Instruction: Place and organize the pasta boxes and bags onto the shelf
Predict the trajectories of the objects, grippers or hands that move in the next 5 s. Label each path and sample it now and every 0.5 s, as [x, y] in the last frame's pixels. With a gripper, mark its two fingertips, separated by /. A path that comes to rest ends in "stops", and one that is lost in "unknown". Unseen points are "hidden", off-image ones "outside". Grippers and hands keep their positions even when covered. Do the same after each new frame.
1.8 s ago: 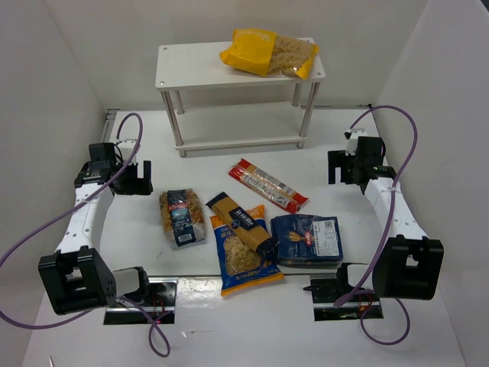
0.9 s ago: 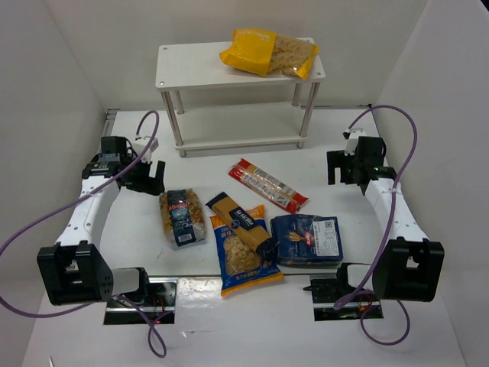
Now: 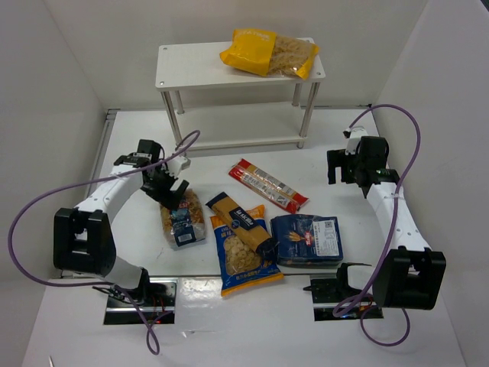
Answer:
clear Agnesi pasta bag with blue label: [183, 218] [186, 217] [189, 218] [192, 218] [196, 217] [199, 206] [200, 189] [199, 170] [192, 135] [182, 90] [176, 74]
robot's left gripper: [157, 195]/[176, 208] [157, 197]/[175, 205] [168, 200]/[183, 205] [178, 202]/[191, 206] [191, 202]/[192, 202] [193, 184]/[195, 186] [192, 175]/[194, 177] [186, 156]/[188, 158] [178, 121]/[180, 124] [168, 73]/[172, 75] [160, 29]/[165, 31]
robot's right gripper: [329, 175]/[355, 171] [328, 175]/[355, 171] [328, 176]/[354, 172] [328, 177]/[354, 173] [327, 177]/[353, 173] [325, 176]/[350, 171] [305, 182]/[324, 167] [276, 186]/[284, 166] [284, 192]/[296, 173] [310, 184]/[328, 167] [317, 184]/[336, 169]

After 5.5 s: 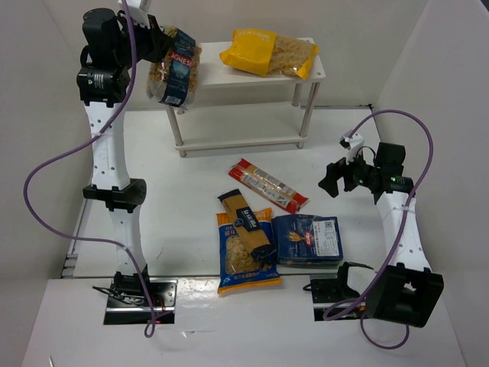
robot's left gripper: [168, 37]/[172, 38] [170, 31]/[174, 32] [173, 28]/[176, 29] [167, 25]/[184, 29] [153, 22]/[184, 27] [84, 12]/[127, 23] [108, 93]/[126, 98] [107, 109]/[131, 119] [103, 109]/[126, 112] [128, 89]/[148, 99] [130, 81]/[149, 93]

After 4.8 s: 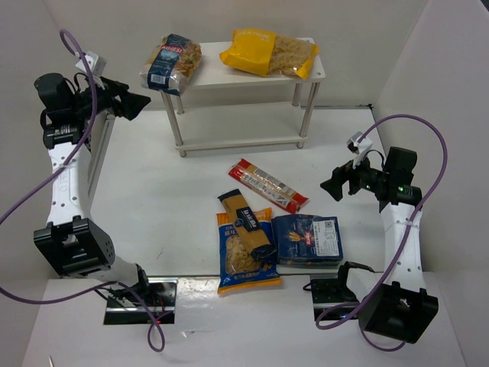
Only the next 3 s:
clear Agnesi pasta bag with blue label: [171, 64] [171, 64] [171, 64] [175, 63] [187, 60] [191, 59] [191, 59]
robot's left gripper: [129, 86]/[149, 97] [135, 83]/[154, 95] [143, 76]/[161, 90] [150, 77]/[167, 90] [168, 78]/[183, 93] [170, 87]/[186, 101] [114, 111]/[146, 116]

